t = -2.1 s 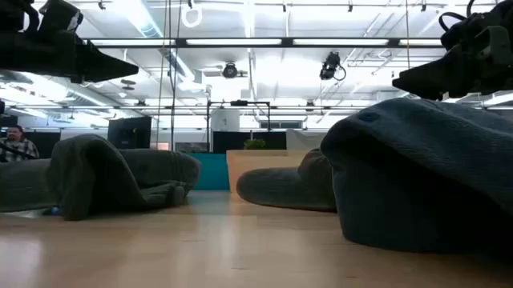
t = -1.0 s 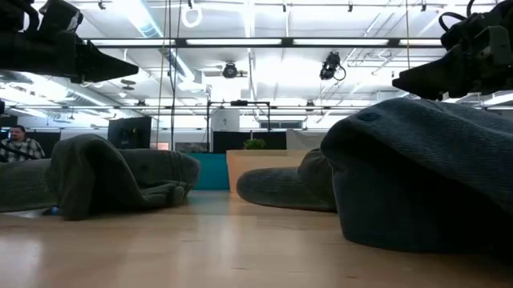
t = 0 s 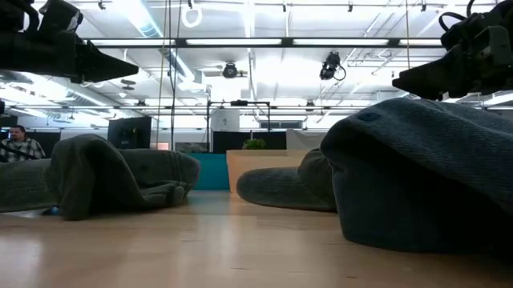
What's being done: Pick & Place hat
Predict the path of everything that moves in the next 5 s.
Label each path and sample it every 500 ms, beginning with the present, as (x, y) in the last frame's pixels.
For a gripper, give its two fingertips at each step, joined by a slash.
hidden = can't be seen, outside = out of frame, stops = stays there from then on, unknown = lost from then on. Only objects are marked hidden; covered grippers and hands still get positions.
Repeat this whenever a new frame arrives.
robot's left gripper: (138, 69)/(138, 69) (138, 69)/(138, 69) (138, 69)/(138, 69) (138, 69)/(138, 69) (138, 69)/(138, 69) (138, 69)/(138, 69) (138, 69)/(138, 69) (138, 69)/(138, 69) (138, 59)/(138, 58) (133, 30)/(133, 24) (142, 11)/(142, 5)
robot's right gripper: (398, 77)/(392, 83) (398, 77)/(392, 83) (398, 77)/(392, 83) (398, 77)/(392, 83) (398, 77)/(392, 83) (398, 77)/(392, 83) (394, 83)/(389, 88) (394, 80)/(390, 90) (399, 42)/(392, 52) outside (335, 68)/(324, 78)

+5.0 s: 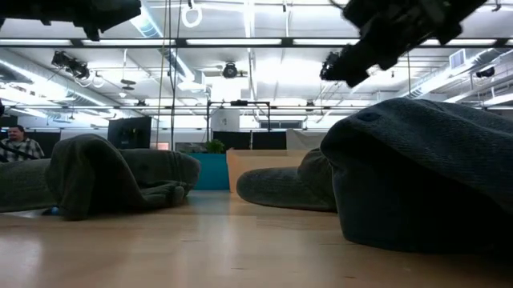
olive gray cap: (311, 180) (313, 180) (315, 181) (301, 115) (305, 120) (308, 142) (310, 166) stops
robot's left gripper: (142, 11)/(142, 5) (153, 25)/(153, 22) (154, 28)/(154, 26) (154, 28)/(154, 26) (154, 29)/(154, 26) (154, 34)/(154, 32) (154, 34)/(154, 32) (154, 34)/(154, 31) (154, 34)/(154, 31) (154, 36)/(154, 30) (157, 69)/(157, 61)
robot's right gripper: (335, 68)/(324, 78) (343, 157)/(321, 156) (335, 173)/(329, 171) (295, 115)/(294, 115) (301, 104)/(301, 104) (303, 126)/(303, 126) (305, 148)/(302, 147) (306, 149)/(300, 147) (305, 138)/(293, 133) (305, 96)/(294, 90) (332, 38)/(318, 43)

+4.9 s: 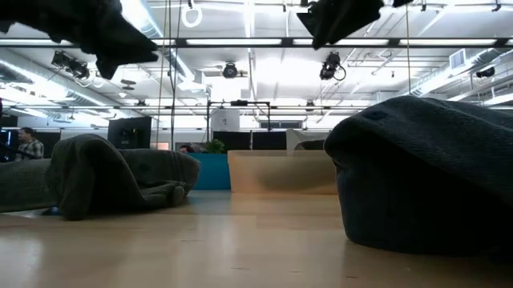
olive gray cap: (95, 178) (95, 178) (95, 178) (98, 178) (98, 179) (97, 179) (180, 116) (272, 78) (288, 124) (298, 146) (300, 148)
robot's left gripper: (158, 60)/(158, 51) (154, 104)/(149, 96) (138, 169)/(130, 167) (162, 149)/(155, 148) (162, 154)/(145, 156) (156, 180)/(147, 182) (209, 82)/(209, 82) (265, 57)/(265, 57) (289, 103)/(289, 103) (282, 136)/(284, 137) (274, 95)/(277, 95)
robot's right gripper: (330, 42)/(316, 47) (332, 36)/(318, 43) (332, 36)/(318, 43) (329, 34)/(317, 43) (327, 33)/(314, 41) (326, 33)/(313, 41) (333, 36)/(322, 46) (372, 36)/(360, 50) (387, 33)/(374, 48) (382, 39)/(369, 52) (366, 35)/(356, 49)

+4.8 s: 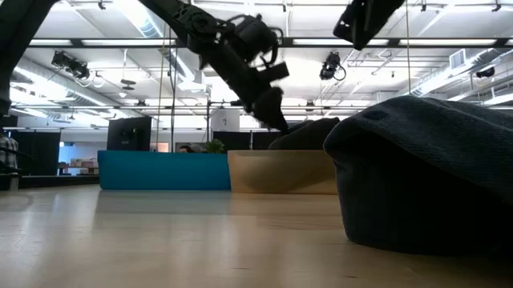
olive gray cap: hidden hidden hidden hidden hidden hidden (485, 77) (413, 92) (323, 111) hidden hidden
blue denim cap: (444, 176) (444, 176) (444, 176) (444, 176) (444, 176) (413, 176) (404, 176) stops
robot's left gripper: (283, 127)/(287, 129) (244, 51)/(246, 49) (228, 48)/(229, 45) (228, 47)/(229, 45) (229, 47)/(230, 45) (228, 47)/(229, 45) (229, 47)/(229, 45) (223, 42)/(224, 40) (213, 30)/(214, 27) (212, 32)/(213, 29) (210, 34)/(211, 31)
robot's right gripper: (370, 34)/(359, 48) (432, 40)/(423, 55) outside outside outside outside outside (353, 49)/(353, 49) (299, 82)/(299, 82) (289, 145)/(289, 145) (287, 131)/(283, 128)

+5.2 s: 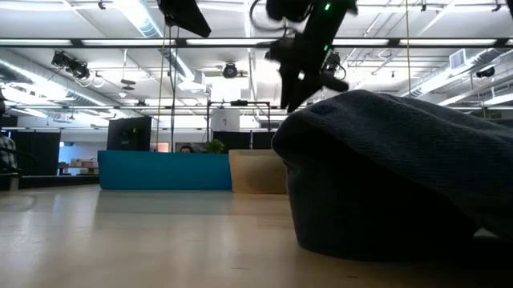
blue denim cap: (404, 176) (404, 176) (404, 176) (404, 176) (404, 176) (409, 179) (380, 150) (288, 66) (249, 74) (233, 75) (231, 74)
robot's left gripper: (208, 36)/(209, 33) (199, 44)/(200, 41) (198, 45)/(199, 42) (200, 43)/(201, 40) (201, 43)/(202, 39) (201, 43)/(202, 39) (201, 43)/(202, 39) (202, 34)/(203, 28) (209, 25)/(209, 22) (220, 38)/(220, 36) (220, 53)/(220, 52)
robot's right gripper: (288, 112)/(283, 108) (310, 19)/(302, 22) outside (426, 20)/(400, 45) (421, 67)/(395, 85) (453, 160)/(424, 167) (415, 123)/(413, 123) (278, 44)/(278, 44) (243, 64)/(243, 64) (229, 58)/(229, 58) (230, 59)/(230, 59)

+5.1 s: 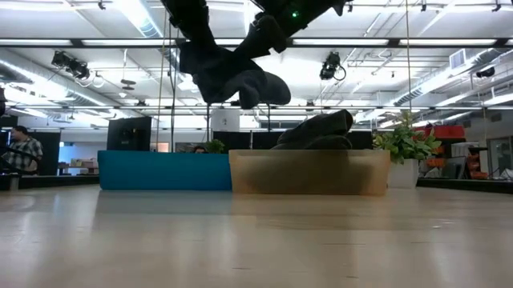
blue denim cap: (231, 74) (225, 83) (192, 113) (158, 130) (151, 143) (153, 159) stops
robot's left gripper: (218, 56)/(218, 56) (214, 61)/(214, 61) (191, 82)/(191, 82) (167, 96)/(166, 96) (162, 119)/(162, 119) (172, 132)/(170, 131) (175, 120)/(171, 119) (157, 47)/(150, 37) (45, 24)/(23, 1) outside outside
robot's right gripper: (230, 59)/(230, 58) (230, 58)/(230, 57) (245, 55)/(243, 54) (260, 59)/(257, 60) (263, 61)/(260, 62) (263, 62)/(260, 63) (263, 62)/(260, 63) (266, 64)/(263, 65) stops

